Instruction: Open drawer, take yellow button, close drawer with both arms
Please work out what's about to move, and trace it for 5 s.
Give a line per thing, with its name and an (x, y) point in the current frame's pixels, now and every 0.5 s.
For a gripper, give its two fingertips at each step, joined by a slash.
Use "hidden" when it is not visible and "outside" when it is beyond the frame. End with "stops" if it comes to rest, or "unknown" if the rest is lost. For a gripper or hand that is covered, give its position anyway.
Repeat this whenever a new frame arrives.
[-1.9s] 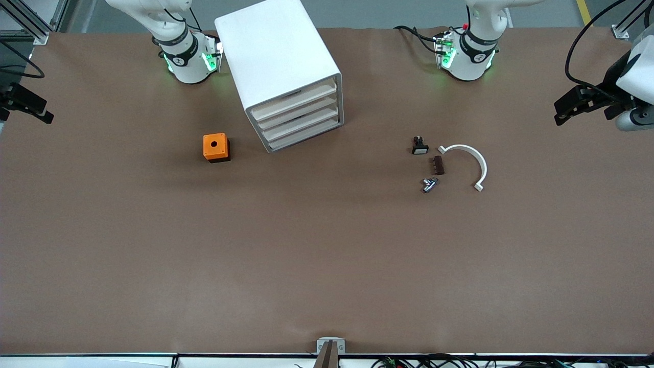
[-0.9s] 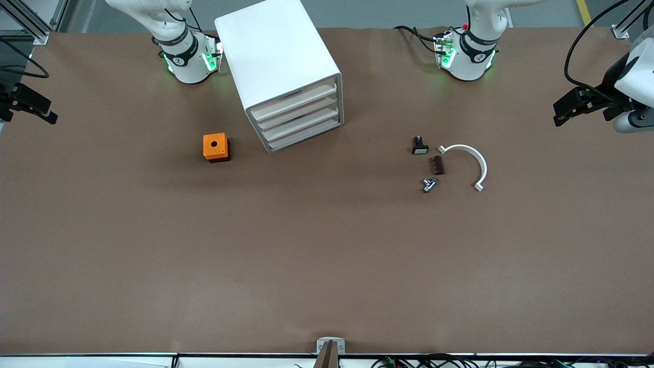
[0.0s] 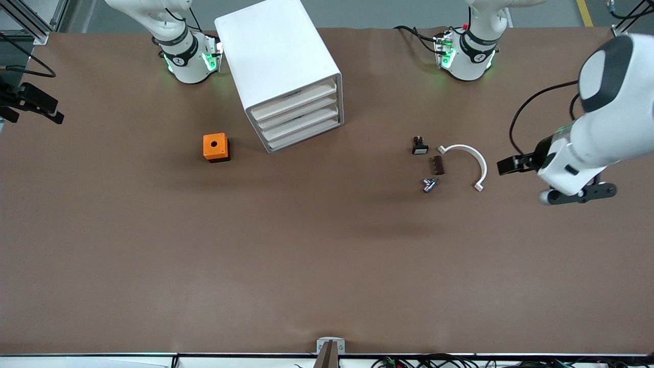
white drawer: (280, 67) (280, 67) (280, 67) (280, 67) (280, 67) (280, 67) (280, 67) (280, 67) (291, 88) (304, 114) (309, 125)
robot's left gripper: (501, 170)/(537, 165) (454, 187)/(485, 172) (402, 181)/(425, 159) (371, 166)/(381, 139) (341, 144)/(342, 117) (327, 132)/(321, 110) (312, 113)/(307, 98) (304, 100)/(301, 92) (308, 108)/(307, 105) (330, 144)/(328, 140) (345, 163)/(341, 152)
robot's right gripper: (19, 119)/(60, 120) (20, 119)/(61, 120) (22, 118)/(62, 121) (22, 118)/(62, 121) (22, 119)/(62, 121) (22, 120)/(62, 121) (22, 120)/(63, 121) (20, 119)/(61, 120) (47, 148)/(84, 149) (54, 159)/(88, 167) (128, 151)/(158, 168)

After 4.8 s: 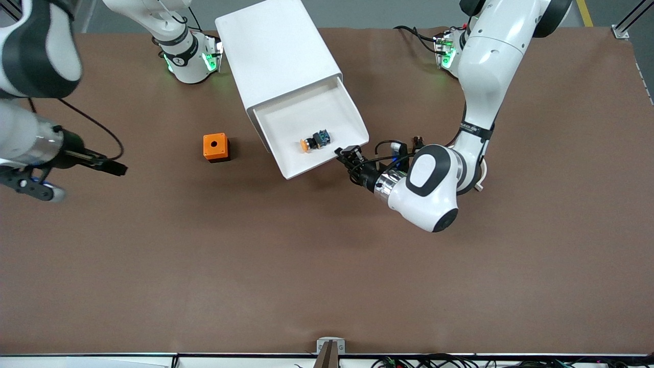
yellow push button with black body: (315, 141) (315, 141) (315, 141) (315, 141) (315, 141) (315, 141) (314, 142) (314, 143) (314, 143) (311, 144) (286, 158)
robot's left gripper: (338, 154)/(336, 150) (353, 173)/(347, 153) (371, 186)/(364, 164) (388, 194)/(383, 169) (394, 192)/(389, 166) (403, 189)/(399, 161) (414, 190)/(411, 160) stops
robot's right gripper: (90, 157)/(123, 170) (159, 138)/(187, 159) (225, 115)/(249, 140) (273, 96)/(294, 120) (300, 101)/(319, 125) (306, 115)/(324, 138) (299, 125)/(315, 150) (305, 129)/(321, 153) (308, 131)/(321, 151) (312, 137)/(319, 147) (293, 146)/(301, 157)

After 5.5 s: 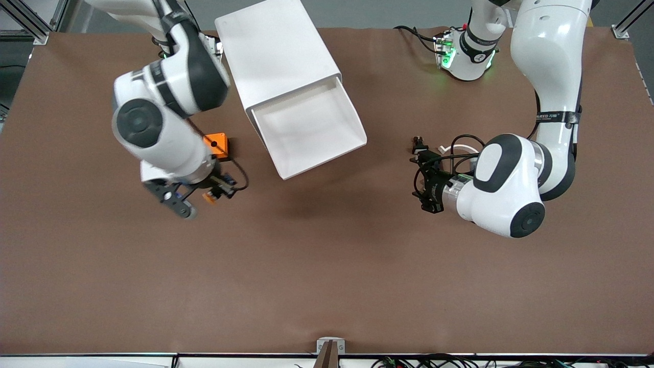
white drawer: (309, 125) (309, 125) (309, 125) (309, 125) (305, 119) (292, 96) (280, 67) stops
yellow push button with black body: (217, 191) (118, 222) (81, 237) (82, 242) (96, 243) (102, 244) stops
robot's left gripper: (414, 190)/(412, 159) (404, 186)/(407, 155) (382, 183)/(399, 156) (343, 180)/(369, 164) (313, 163)/(340, 152) (300, 147)/(327, 136) (285, 122)/(311, 112) (282, 114)/(308, 103) (314, 154)/(340, 138) (387, 192)/(412, 169) (471, 181)/(504, 162)
robot's right gripper: (220, 182)/(231, 191) (118, 215)/(131, 219) (79, 232)/(92, 234) (81, 237)/(93, 237) (93, 239)/(105, 239) (88, 243)/(110, 243) (88, 241)/(115, 243) (75, 211)/(106, 214) (44, 169)/(81, 172) (40, 164)/(77, 167) (32, 165)/(71, 168)

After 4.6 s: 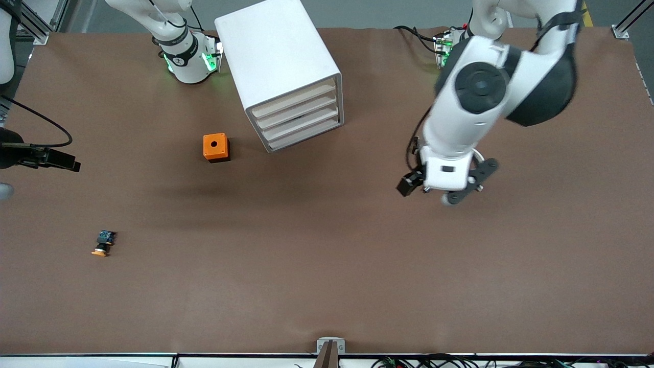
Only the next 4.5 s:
robot's left gripper: (407, 191)/(434, 169) (493, 173)/(528, 156) (546, 132)/(586, 123) (542, 109)/(584, 102) (534, 110)/(579, 104) (549, 116)/(593, 109) (553, 118)/(598, 113) stops
robot's right gripper: (39, 164)/(77, 167) (28, 164)/(68, 167) (23, 136)/(64, 139) (23, 128)/(65, 131) (34, 119)/(74, 120) (29, 113)/(68, 116) (26, 111)/(66, 114) (28, 113)/(68, 116) (23, 114)/(63, 117) (23, 114)/(63, 117)

